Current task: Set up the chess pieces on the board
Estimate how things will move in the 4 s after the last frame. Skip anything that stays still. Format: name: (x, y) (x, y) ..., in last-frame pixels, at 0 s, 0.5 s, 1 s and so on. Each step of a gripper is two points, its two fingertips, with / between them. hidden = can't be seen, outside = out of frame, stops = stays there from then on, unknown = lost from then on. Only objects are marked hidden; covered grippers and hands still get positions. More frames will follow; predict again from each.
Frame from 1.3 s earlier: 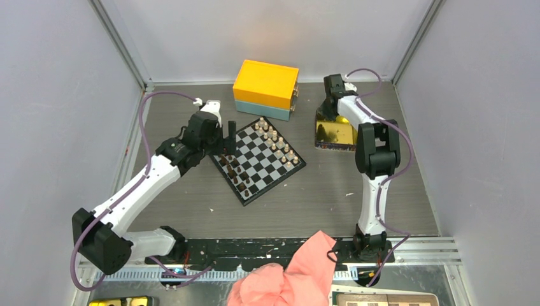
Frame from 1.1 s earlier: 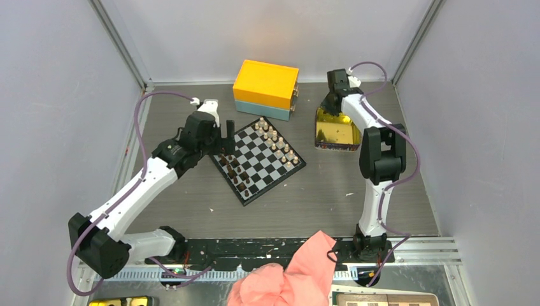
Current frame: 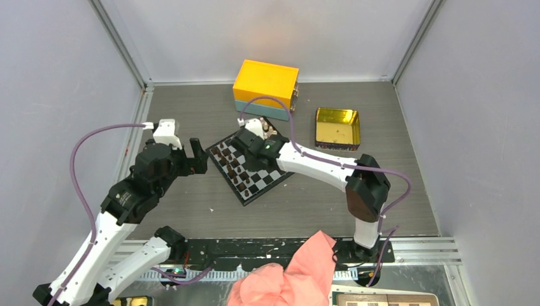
robot's left gripper: (179, 153)/(207, 153) (175, 157)/(203, 157) (175, 158)/(204, 157) (176, 158)/(205, 158) (177, 158)/(205, 158) (177, 158)/(206, 158) (174, 136)/(205, 137) (181, 100)/(210, 102) (168, 129)/(194, 127)
robot's right gripper: (255, 164)/(257, 163) (251, 178)/(253, 177) (251, 182)/(253, 181) (251, 185)/(253, 184) (251, 186)/(253, 185) (249, 187)/(255, 184) (244, 159)/(252, 156) (324, 88)/(336, 91) (366, 96)/(380, 103)

